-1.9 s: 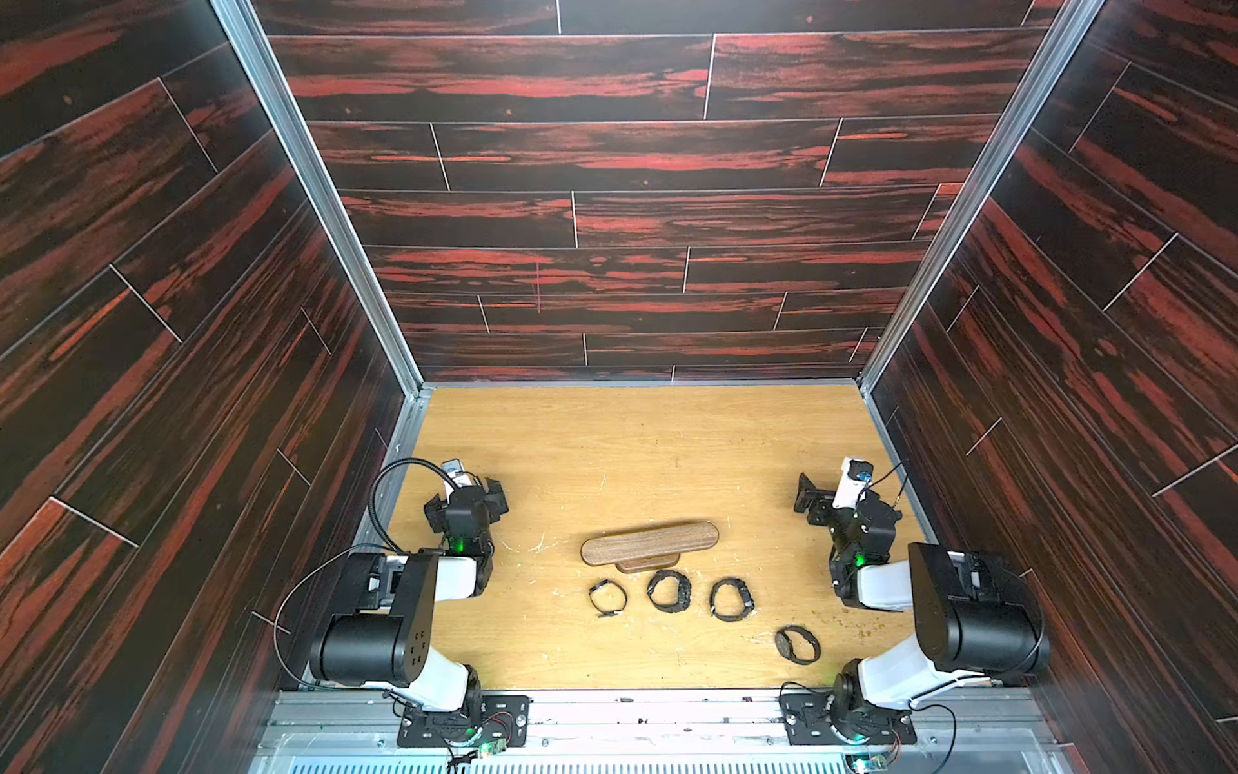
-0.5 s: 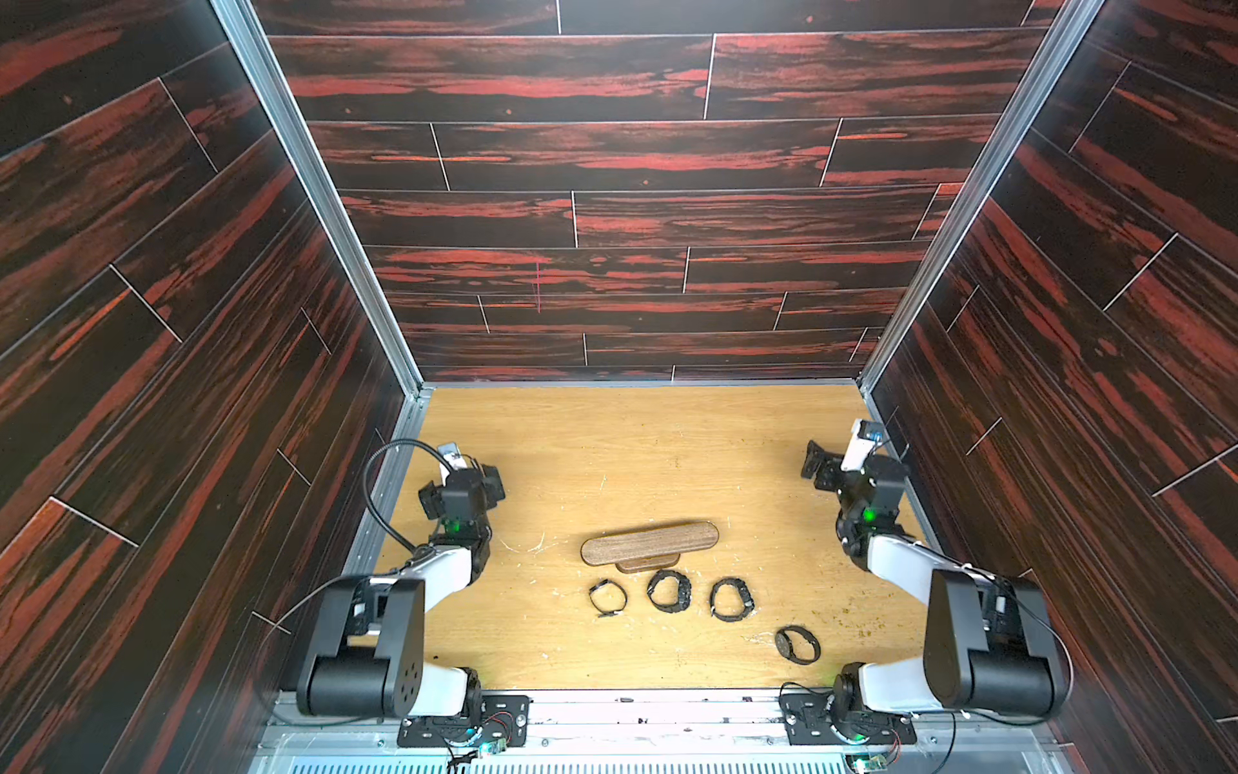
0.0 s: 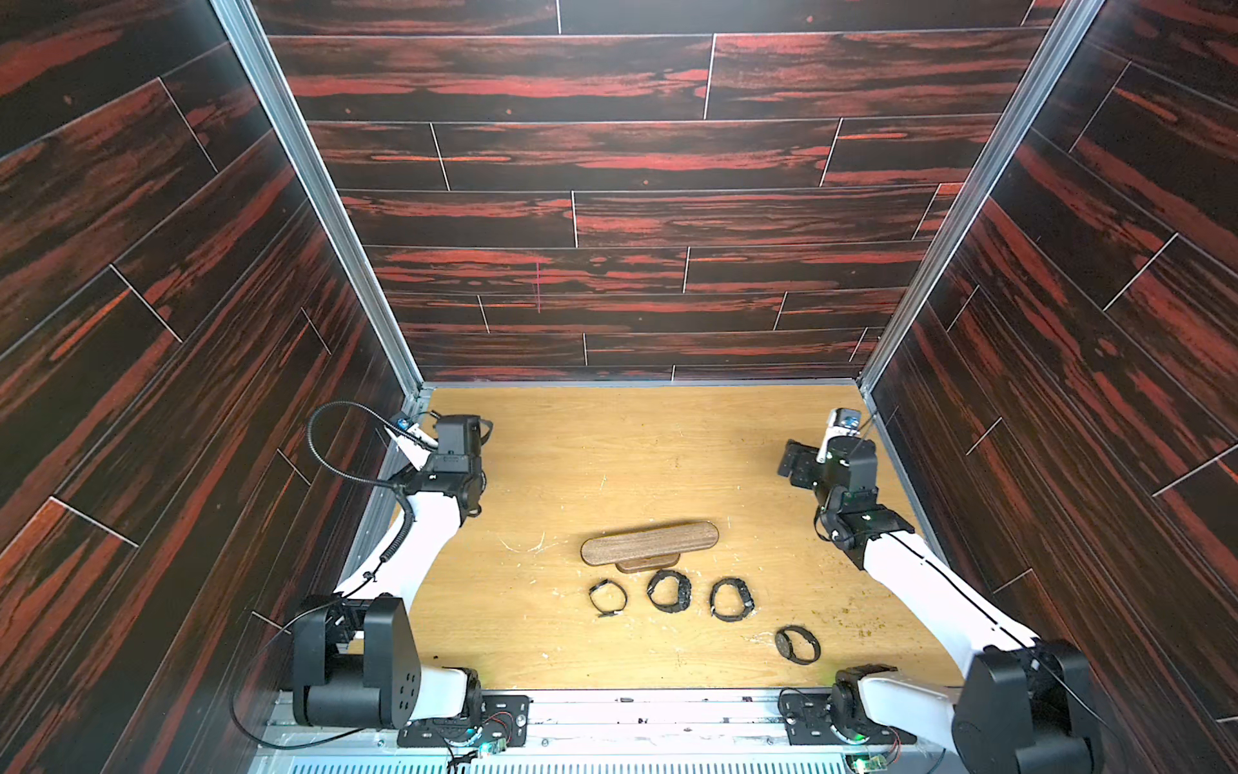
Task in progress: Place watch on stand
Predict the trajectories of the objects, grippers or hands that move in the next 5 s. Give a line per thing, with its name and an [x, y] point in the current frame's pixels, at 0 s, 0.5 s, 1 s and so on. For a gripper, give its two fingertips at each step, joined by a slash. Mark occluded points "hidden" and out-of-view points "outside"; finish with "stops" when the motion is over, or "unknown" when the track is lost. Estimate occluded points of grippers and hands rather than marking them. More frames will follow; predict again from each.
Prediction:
robot's left gripper: [397, 479]/[438, 445] [430, 468]/[452, 452] [455, 493]/[480, 473] [483, 553]/[508, 530] [533, 555]/[559, 536] [555, 541]/[580, 523] [575, 518]/[600, 501] [580, 518]/[604, 501] [551, 512]/[579, 492] [498, 553]/[526, 527] [499, 564]/[528, 539]
robot's right gripper: [790, 443]/[837, 452] [754, 480]/[786, 481] [724, 545]/[731, 543] [690, 589]/[694, 587] [665, 575]/[667, 575] [650, 559]/[651, 559] [644, 551]/[645, 551] [649, 570]/[652, 569] [631, 600]/[637, 595] [585, 604]/[596, 596] [580, 607]/[594, 599]

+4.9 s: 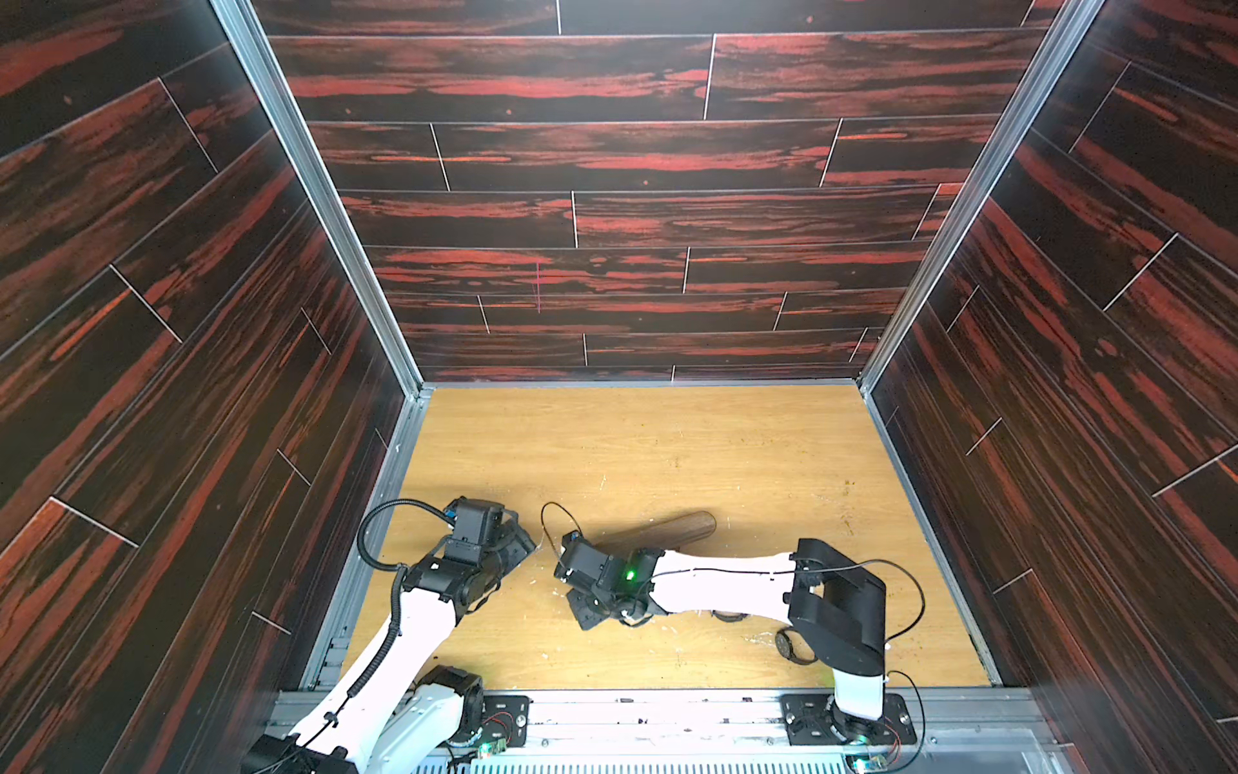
thin black watch with round dial: hidden hidden hidden [607, 598] [607, 599] [605, 598] [614, 575] [642, 505] [654, 490] stops
robot's left gripper: [498, 561]/[526, 536] [505, 567]/[533, 545] [505, 584]/[531, 561] [513, 604]/[534, 581] [515, 608]/[534, 586] [521, 583]/[543, 561] [537, 516]/[559, 498] [592, 493]/[616, 480] [631, 498]/[652, 494] [637, 492]/[647, 491] [645, 484]/[646, 484]
robot's right gripper: [578, 605]/[591, 597] [586, 613]/[600, 606] [616, 610]/[632, 605] [621, 598]/[636, 596] [617, 598]/[626, 596] [611, 599]/[611, 599] [619, 571]/[619, 571] [655, 495]/[655, 495] [664, 486]/[664, 486] stops

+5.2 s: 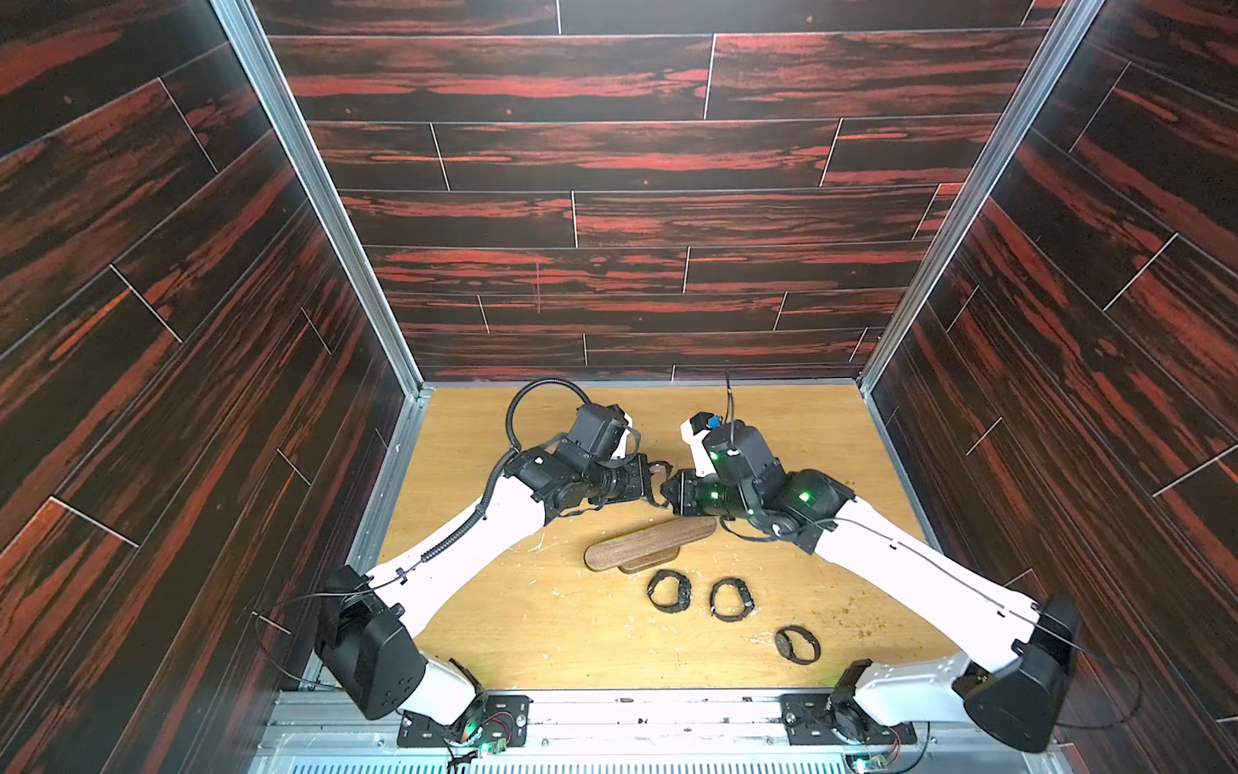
robot's left gripper: [647, 481]/[648, 481] [640, 470]/[641, 470] [640, 461]/[641, 461] [643, 457]/[643, 457] [652, 452]/[652, 452] [656, 450]/[656, 450] [643, 447]/[661, 448] [629, 448]/[648, 441] [647, 443]/[659, 430] [661, 466]/[673, 452] [663, 458]/[667, 453]
robot's right gripper: [662, 488]/[666, 488] [672, 483]/[685, 484] [672, 482]/[683, 481] [691, 472]/[696, 471] [678, 473]/[680, 474] [661, 473]/[661, 473] [657, 476]/[657, 476] [670, 475]/[670, 475] [667, 477]/[667, 477] [652, 470]/[652, 470] [643, 475]/[643, 475]

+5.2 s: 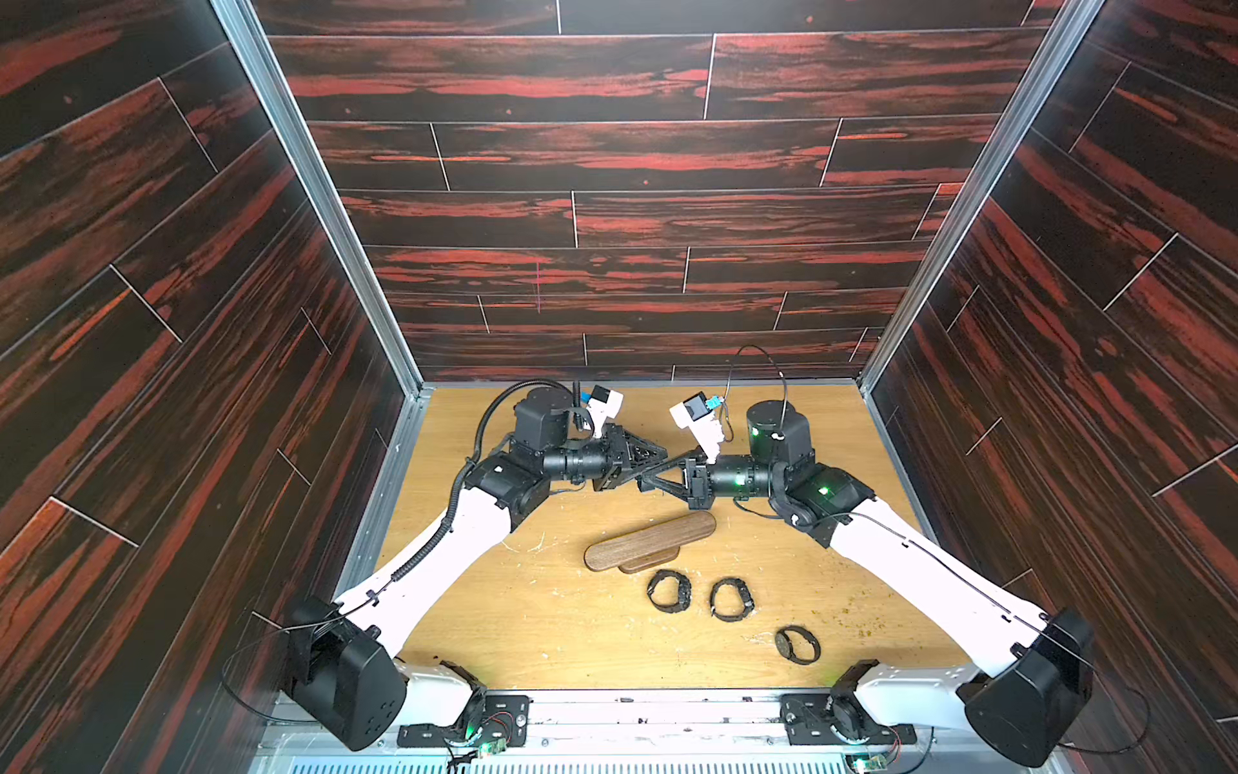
thin black watch with round dial: [646, 466] [646, 470] [640, 468] [611, 483] [586, 529] [586, 552] [586, 560] [593, 552] [604, 543] [612, 537] [614, 537]
robot's left gripper: [663, 458]/[666, 454] [654, 452]/[661, 443] [651, 444]/[653, 442] [618, 467]/[620, 464] [591, 513]/[592, 511] [592, 539]/[593, 536] [594, 548]/[595, 545] [600, 539]/[602, 536] [616, 528]/[617, 526] [623, 525]/[624, 523] [622, 528]/[628, 521]
robot's right gripper: [644, 476]/[644, 476] [641, 488]/[641, 488] [639, 483]/[639, 483] [654, 506]/[665, 501] [702, 492]/[720, 497] [703, 499]/[722, 506] [700, 504]/[719, 511] [696, 515]/[715, 522] [690, 522]/[708, 529] [695, 523]/[715, 530] [702, 526]/[723, 532]

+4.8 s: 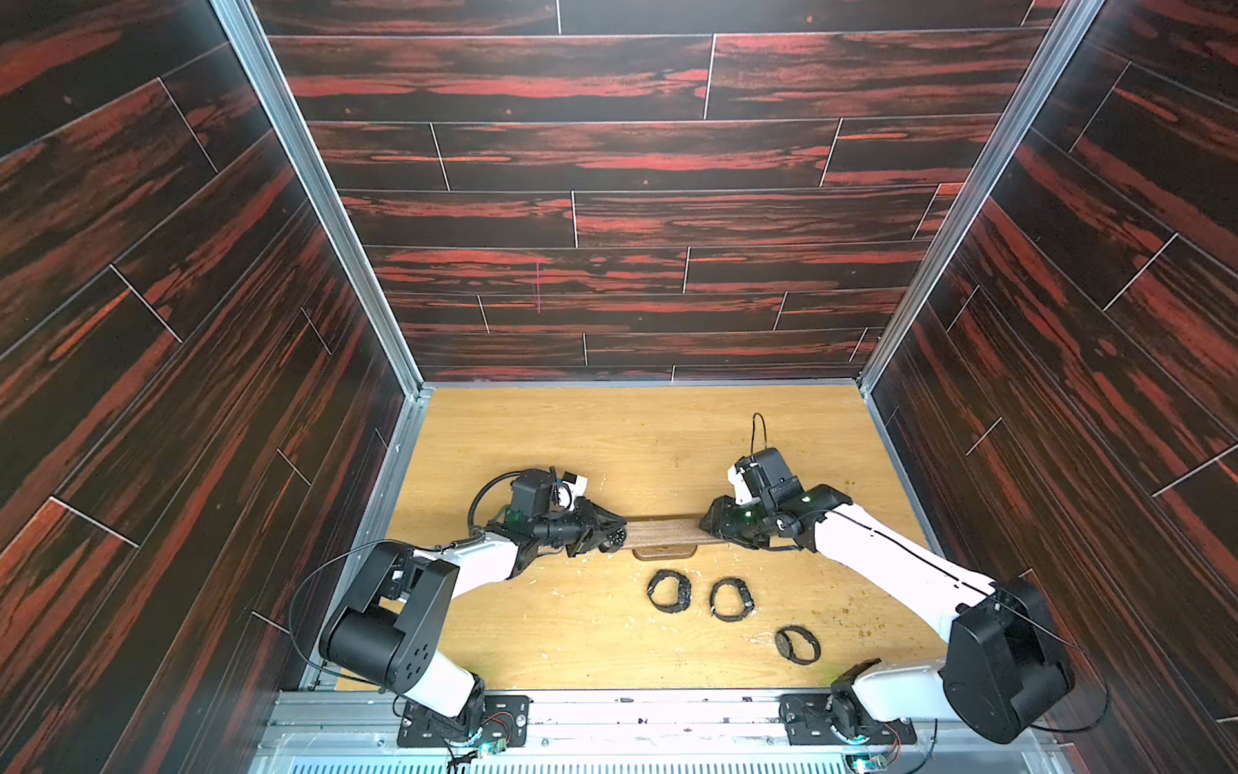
robot's right gripper: [701, 525]/[721, 532] [703, 525]/[724, 531] [711, 523]/[732, 529] [712, 518]/[733, 523] [713, 519]/[735, 524] [713, 522]/[735, 526] [712, 534]/[722, 535] [687, 566]/[687, 566] [699, 580]/[699, 580] [713, 572]/[713, 572] [716, 566]/[716, 566]

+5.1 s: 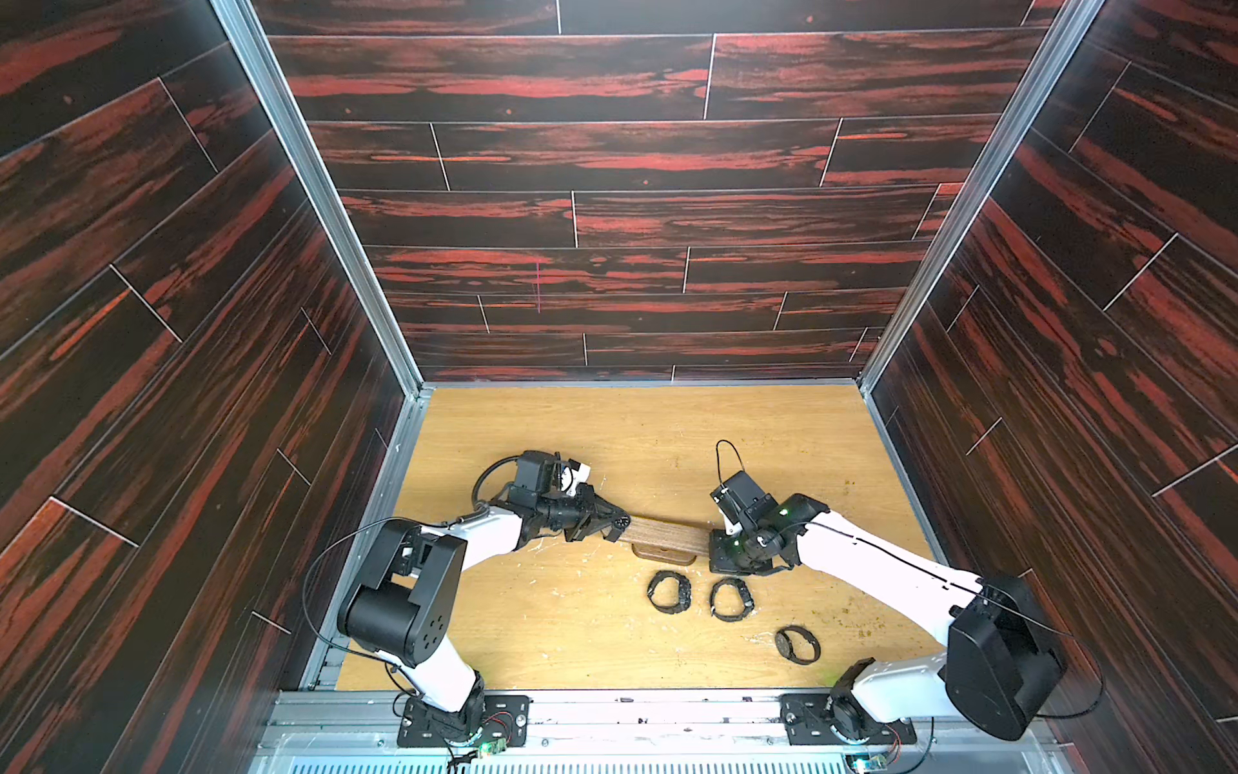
thin black watch with round dial: [617, 526] [623, 526] [625, 526] [627, 527] [628, 528] [634, 528] [641, 528] [645, 528] stops
robot's left gripper: [621, 517]/[623, 514] [626, 520]/[631, 514] [625, 523]/[632, 514] [625, 526]/[635, 515] [627, 529]/[632, 524] [635, 530]/[639, 526] [640, 530]/[644, 526] [643, 530]/[647, 526] stops
robot's right gripper: [718, 564]/[718, 564] [718, 557]/[718, 557] [735, 547]/[735, 547] [746, 556]/[746, 556] [743, 557]/[743, 557] [738, 558]/[738, 558] [731, 552]/[731, 552] [706, 549]/[706, 549] [699, 587]/[699, 587] [713, 565]/[713, 565] [719, 556]/[719, 556]

